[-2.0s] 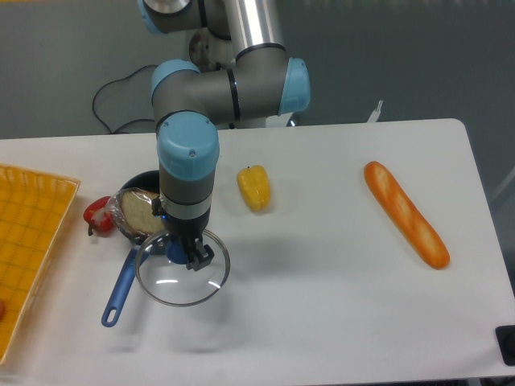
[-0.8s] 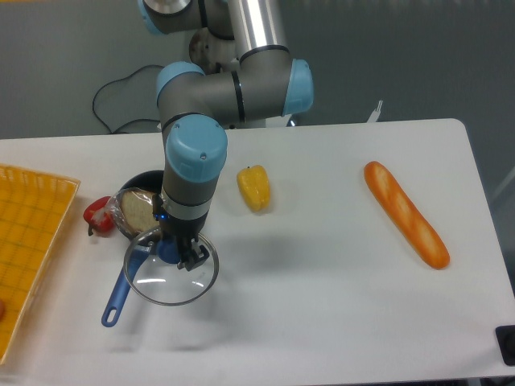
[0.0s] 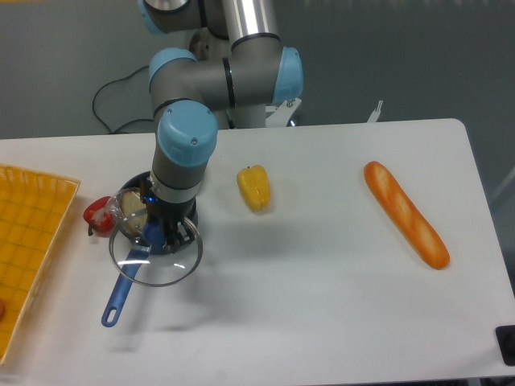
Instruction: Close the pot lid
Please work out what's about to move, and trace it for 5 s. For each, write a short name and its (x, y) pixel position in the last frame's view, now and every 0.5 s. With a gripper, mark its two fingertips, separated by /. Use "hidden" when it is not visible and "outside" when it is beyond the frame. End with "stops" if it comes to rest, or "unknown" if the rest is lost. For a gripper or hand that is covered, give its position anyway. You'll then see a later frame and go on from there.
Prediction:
glass lid with blue knob: (155, 247) (138, 228) (136, 218) (134, 211) (131, 207) (132, 206) (133, 206) (134, 205) (136, 205) stops
gripper: (166, 247)/(155, 229) (145, 228)/(136, 210) (145, 218)/(136, 201) (144, 211)/(134, 194) (141, 209)/(132, 191) (141, 207)/(132, 189) (143, 208)/(133, 190) (143, 207)/(134, 190) (146, 205)/(137, 188) stops

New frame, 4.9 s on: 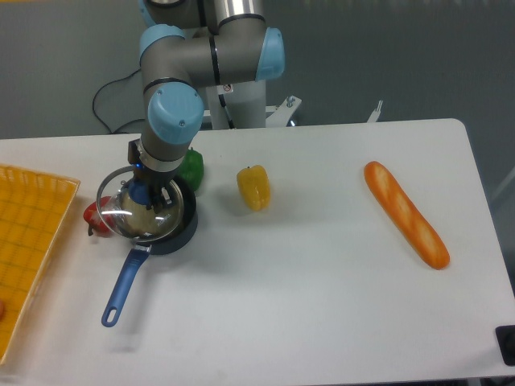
gripper: (149, 204)/(140, 186) (149, 204)/(140, 186) (149, 205)/(139, 185) (151, 207)/(140, 183) (151, 207)/(140, 183) (154, 207)/(142, 182) (154, 207)/(142, 182) (154, 207)/(142, 181) (154, 207)/(142, 181) (156, 209)/(141, 179) (158, 213)/(141, 178)

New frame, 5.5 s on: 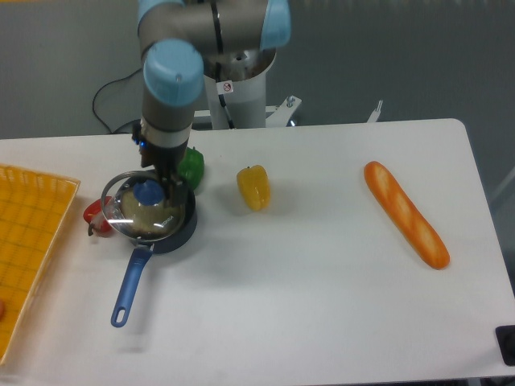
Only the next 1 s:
gripper: (163, 205)/(143, 167) (223, 186)/(197, 154) (251, 169)/(233, 132)

